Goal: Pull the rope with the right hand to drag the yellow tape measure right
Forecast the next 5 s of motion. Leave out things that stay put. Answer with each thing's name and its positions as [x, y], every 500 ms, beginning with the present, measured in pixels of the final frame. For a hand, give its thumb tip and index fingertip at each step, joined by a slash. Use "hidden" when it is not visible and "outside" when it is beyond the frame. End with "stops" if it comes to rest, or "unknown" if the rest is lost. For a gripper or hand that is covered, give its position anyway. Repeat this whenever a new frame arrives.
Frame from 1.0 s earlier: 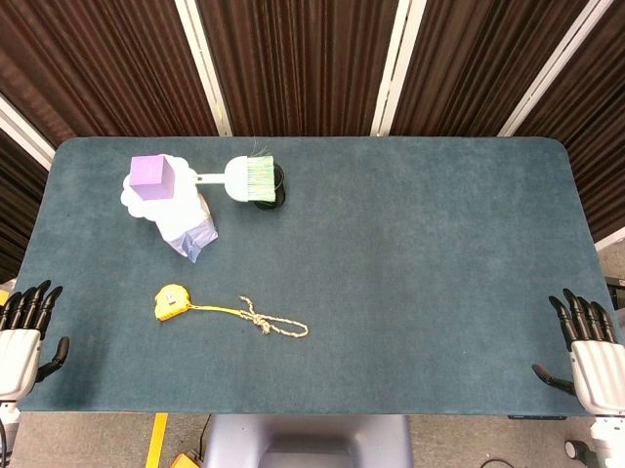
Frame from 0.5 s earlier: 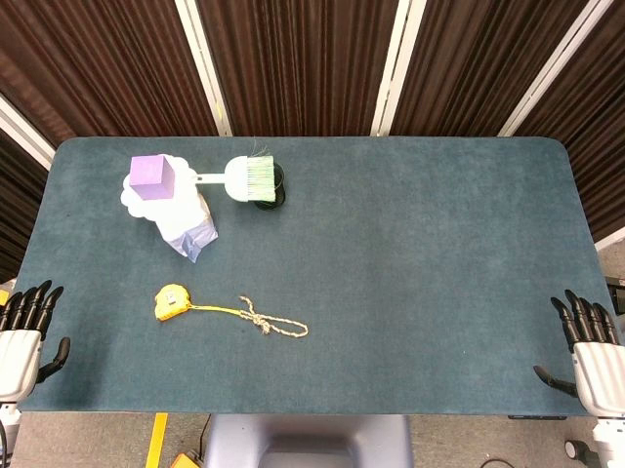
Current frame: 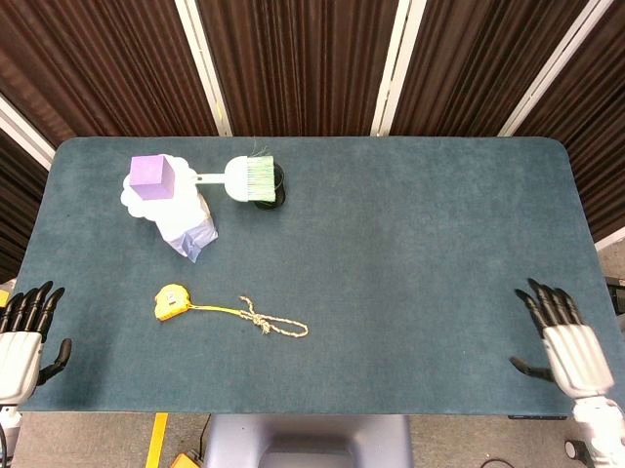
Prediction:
yellow tape measure: [173, 302] [173, 302] [173, 302] [173, 302] [173, 302] [173, 302] [173, 302] [173, 302] [187, 306] [243, 311] [320, 313]
knotted beige rope: [271, 321] [271, 321] [271, 321] [271, 321] [271, 321] [271, 321] [271, 321] [273, 323] [288, 323] [345, 312] [424, 305]
left robot hand: [67, 340]/[63, 289] [60, 341]/[53, 290] [50, 341]/[42, 289] [42, 341]/[31, 288] [38, 340]/[25, 288] [34, 341]/[19, 289] [32, 341]/[18, 289] [30, 341]/[16, 289] [28, 341]/[13, 289] [31, 342]/[17, 289] [38, 340]/[25, 288]
right robot hand: [511, 359]/[516, 291] [416, 336]/[391, 279] [350, 336]/[324, 289] [317, 340]/[293, 306] [307, 338]/[292, 317] [306, 342]/[294, 327] [307, 339]/[300, 331] [309, 338]/[304, 332] [326, 336]/[321, 330] [385, 319]/[381, 312] [464, 309]/[462, 301]

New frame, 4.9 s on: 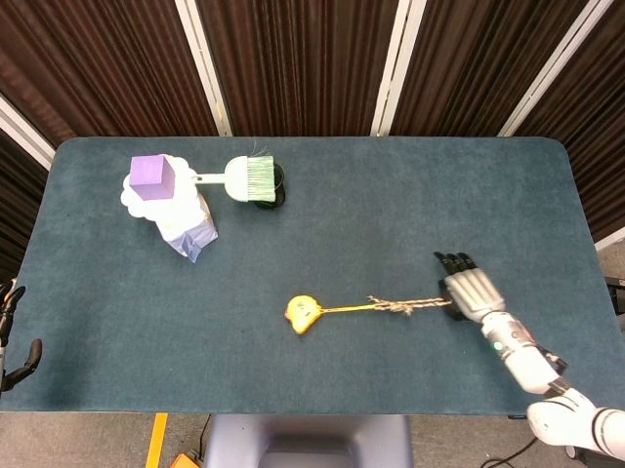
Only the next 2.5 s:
yellow tape measure: [304, 313] [385, 312] [405, 313] stops
knotted beige rope: [407, 305] [491, 302] [513, 302] [494, 310] [505, 317] [505, 317]
right robot hand: [447, 309]/[444, 301] [533, 307]/[532, 297] [555, 305]/[555, 296] [491, 311]/[490, 245] [516, 344]/[525, 273] [546, 350]/[568, 280]

